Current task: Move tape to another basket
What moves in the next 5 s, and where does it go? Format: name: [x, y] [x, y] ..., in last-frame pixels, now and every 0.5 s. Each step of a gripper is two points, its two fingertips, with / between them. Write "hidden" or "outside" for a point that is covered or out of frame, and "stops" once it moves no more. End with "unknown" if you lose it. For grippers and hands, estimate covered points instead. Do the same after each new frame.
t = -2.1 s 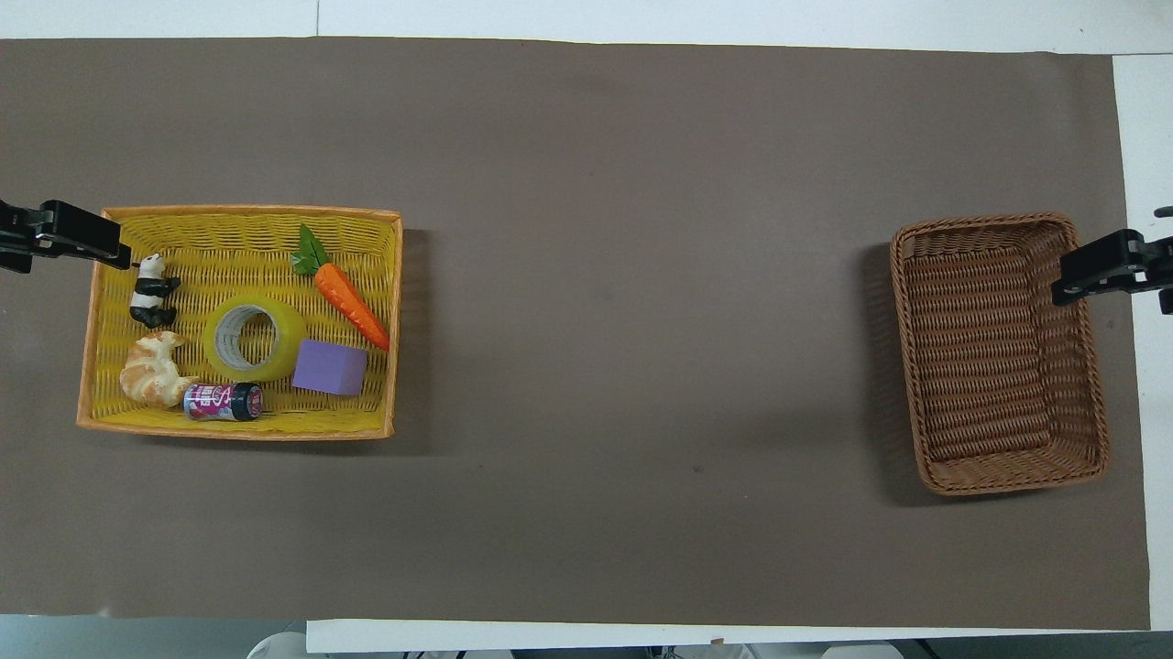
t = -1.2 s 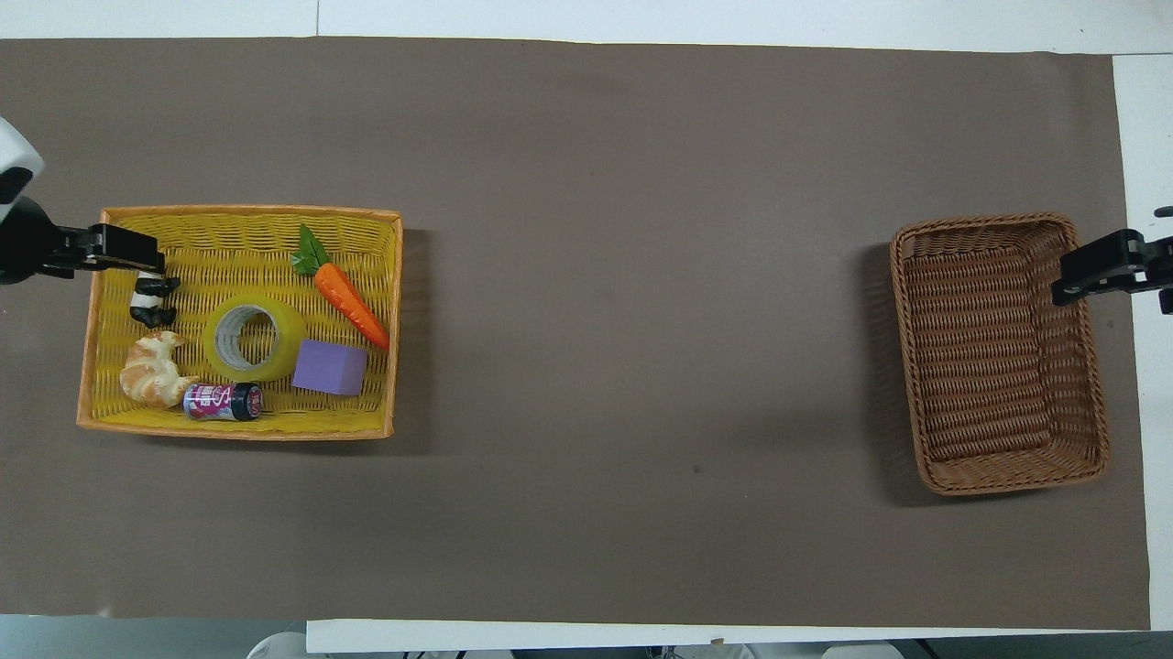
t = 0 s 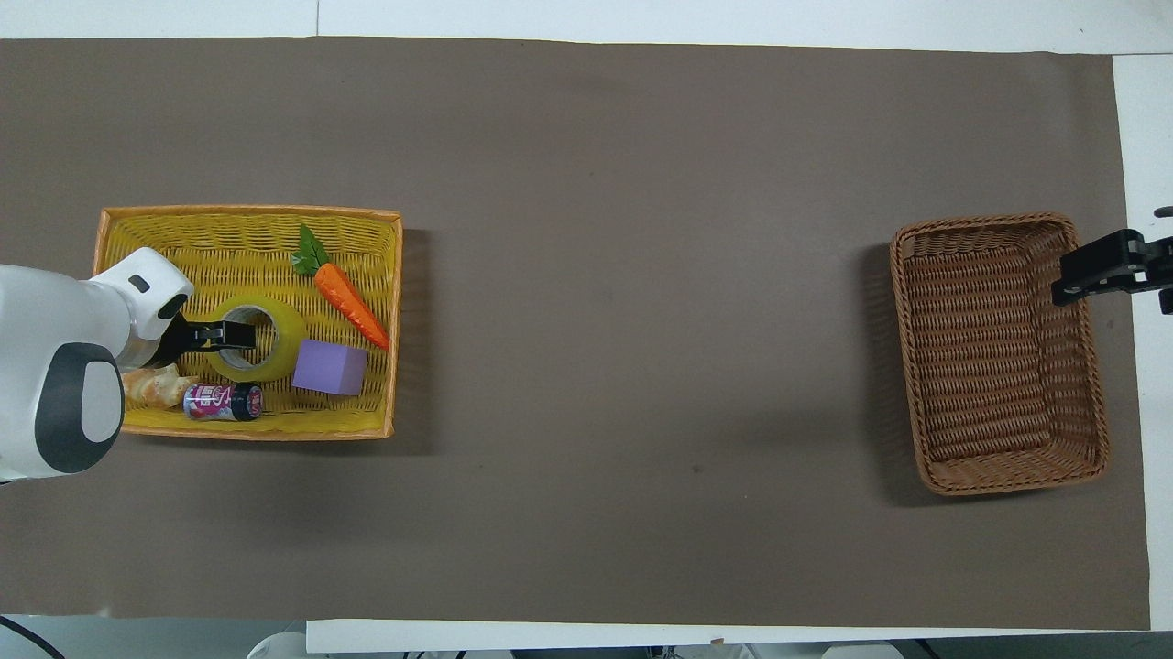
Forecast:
yellow tape roll: [255, 339] [255, 339] [295, 308] [362, 256] [491, 242] [544, 246] [548, 247] [548, 248] [548, 250] stops
robot's left gripper: [245, 335]/[183, 340] [255, 340]/[207, 343] [229, 324]/[214, 324] [300, 249]/[285, 251] [479, 250]/[464, 254] [531, 253]/[515, 257] [528, 252]/[513, 256] [529, 253]/[514, 257] [529, 255]/[514, 259] stops
robot's right gripper: [1163, 302]/[1061, 294] [1163, 302]/[1061, 294] [1163, 302]/[1061, 294] [1163, 302]/[1061, 294] [1163, 302]/[1061, 294] [1109, 306]/[1013, 308] [920, 283]/[867, 281] [740, 233]/[712, 218] [669, 233]/[641, 218] [620, 249]/[584, 236] [602, 258]/[564, 245]

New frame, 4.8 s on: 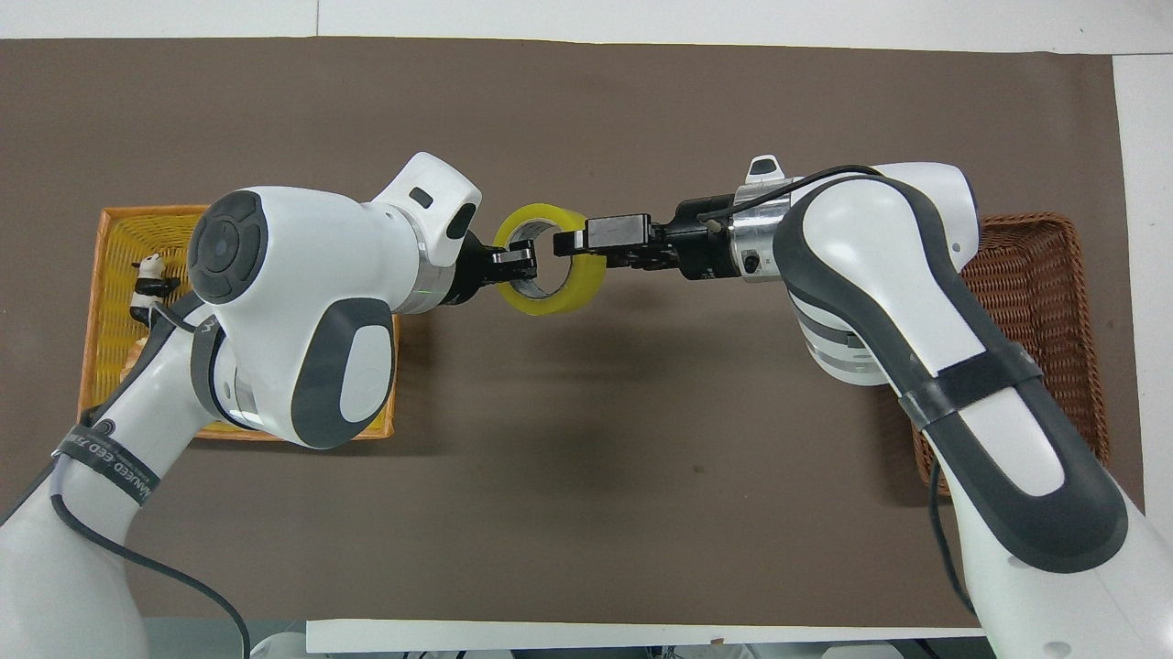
yellow tape roll: [550, 258] [548, 260] [550, 260] [561, 259] [664, 251] [879, 295] [986, 353] [993, 379] stops
robot's left gripper: [529, 263]/[514, 266] [528, 263]/[513, 267] [528, 264]/[513, 267] [533, 259]/[514, 263] [417, 202]/[343, 223] [151, 208]/[71, 221] [120, 269]/[29, 274] [109, 276]/[15, 280] stops
robot's right gripper: [600, 258]/[562, 245] [601, 257]/[565, 245] [590, 256]/[566, 249] [595, 258]/[574, 250] [662, 241]/[648, 230] [936, 288]/[938, 279] [1025, 352]/[1027, 350] [1017, 367]/[1019, 367] [1013, 371]/[1013, 373] [1030, 365]/[1029, 374] [1076, 329]/[1062, 350]

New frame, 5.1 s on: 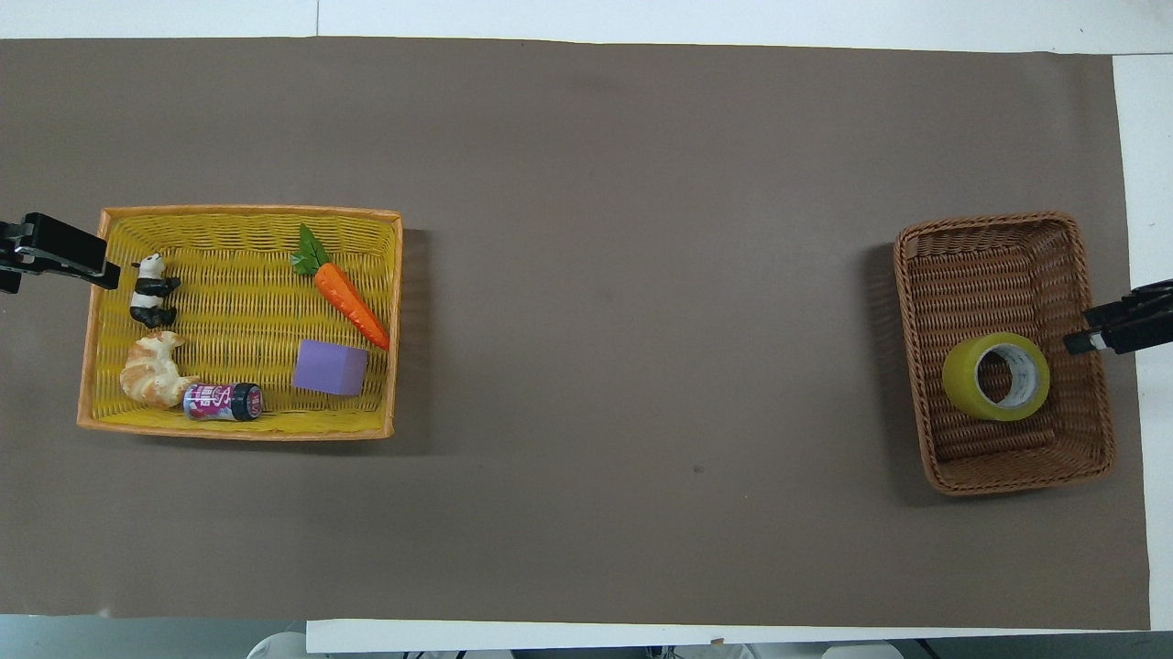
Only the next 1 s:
robot's right gripper: [1093, 315]/[1070, 341] [1152, 296]/[1083, 313] outside/[1135, 295]

